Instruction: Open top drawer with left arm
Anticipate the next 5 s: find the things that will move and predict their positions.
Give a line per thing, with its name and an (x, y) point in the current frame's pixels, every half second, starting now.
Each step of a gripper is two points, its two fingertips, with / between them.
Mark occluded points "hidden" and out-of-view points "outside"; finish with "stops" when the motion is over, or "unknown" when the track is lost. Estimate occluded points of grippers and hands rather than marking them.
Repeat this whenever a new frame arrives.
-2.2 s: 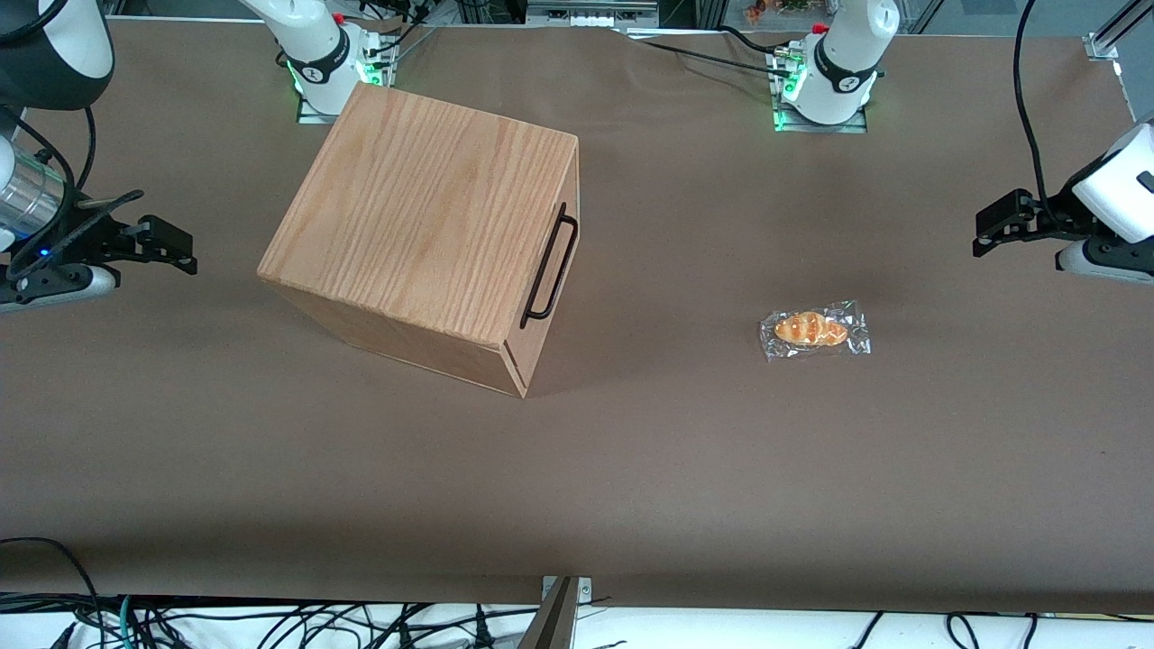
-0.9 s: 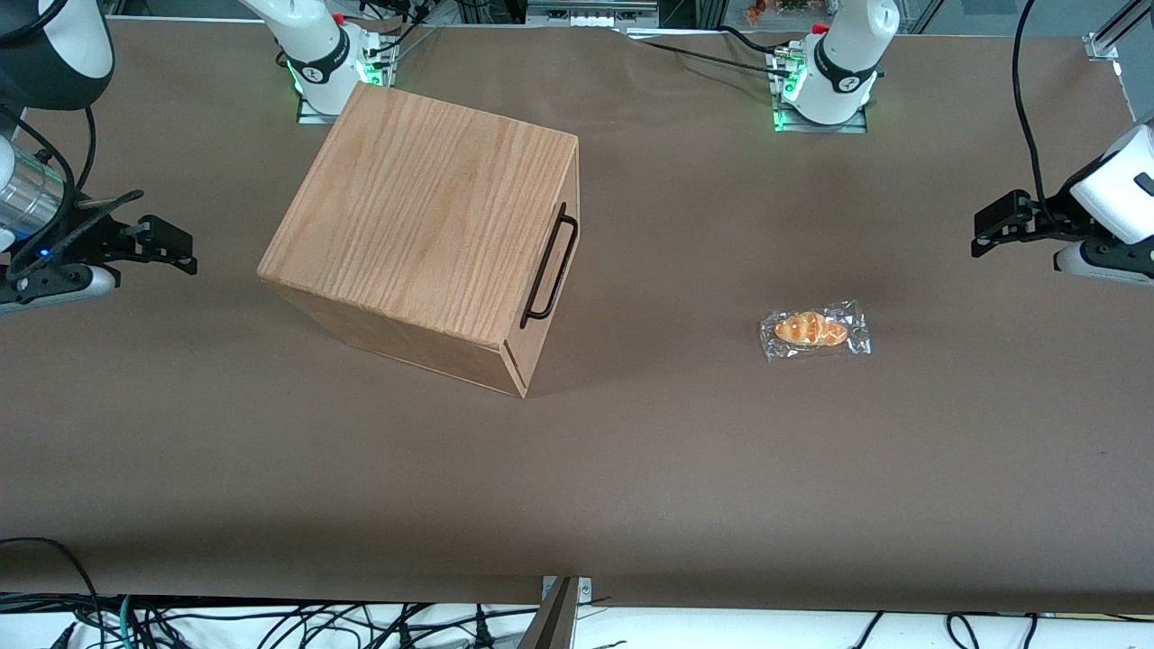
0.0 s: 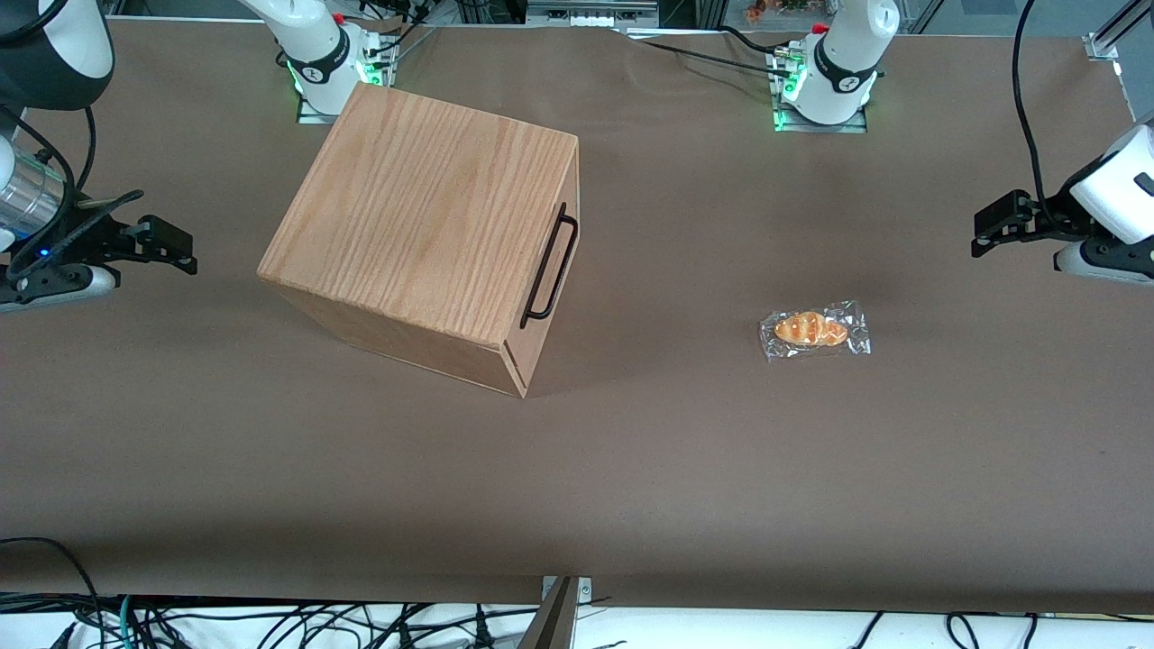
gripper: (976, 250)/(1053, 262) (976, 250)/(1053, 262) (976, 250)/(1053, 262) (976, 251)/(1053, 262) (945, 265)/(1014, 277) (838, 279)/(893, 297) (733, 274)/(781, 299) (647, 270)/(694, 298) (581, 270)/(627, 295) (553, 264)/(601, 286) (555, 269)/(603, 289)

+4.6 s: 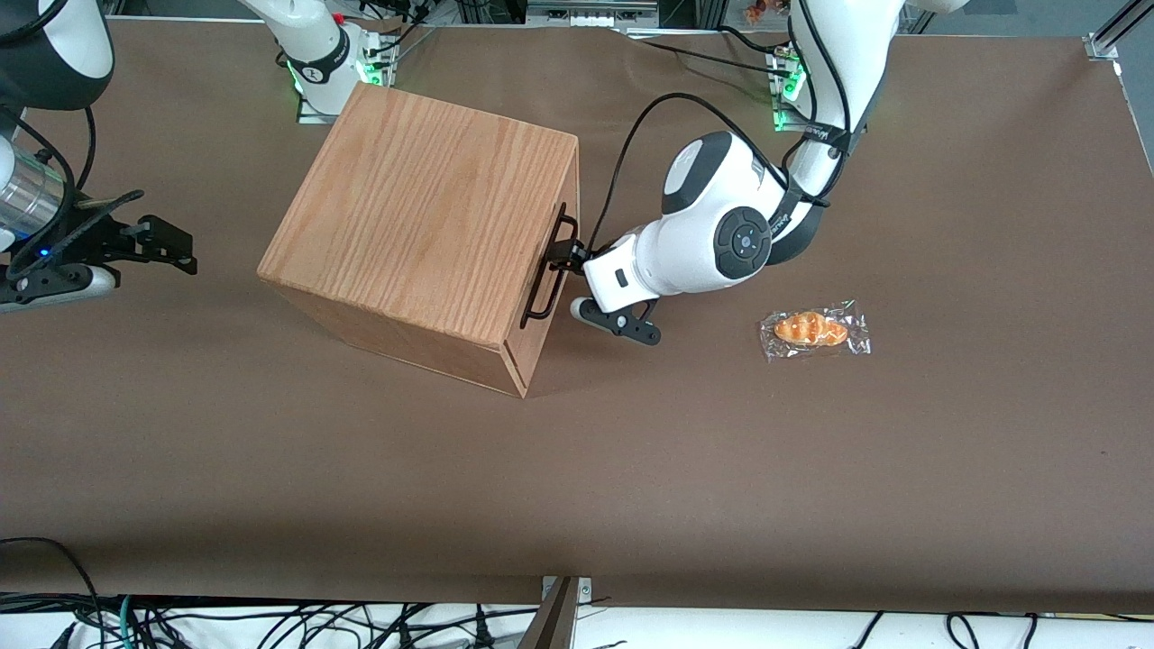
wooden top drawer with black handle: (545, 254) (548, 257) (552, 259) (556, 262) (570, 269) (578, 273) (583, 275) stops
gripper: (553, 265)/(601, 286) (556, 269)/(603, 289) (557, 272)/(605, 292) (575, 290)/(622, 307) (606, 316)/(653, 329) (619, 325)/(666, 337) (628, 331)/(675, 341) (636, 335)/(682, 344) (639, 337)/(685, 346) (647, 341)/(694, 350) (701, 350)/(747, 355)

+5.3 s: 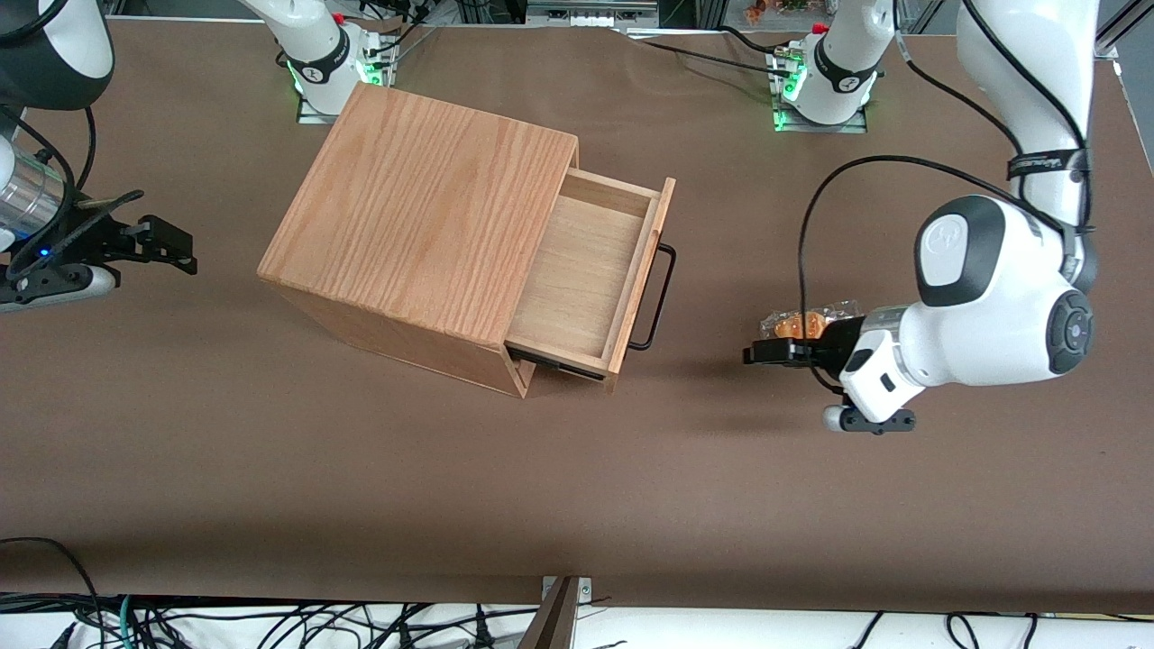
gripper: (744, 356)/(791, 360) (842, 352)/(891, 360) (919, 342)/(976, 352) (986, 290)/(1055, 304) (1001, 231)/(1076, 248) (1005, 223)/(1082, 241) (998, 220)/(1075, 236) (991, 222)/(1069, 235) (988, 228)/(1067, 240) stops

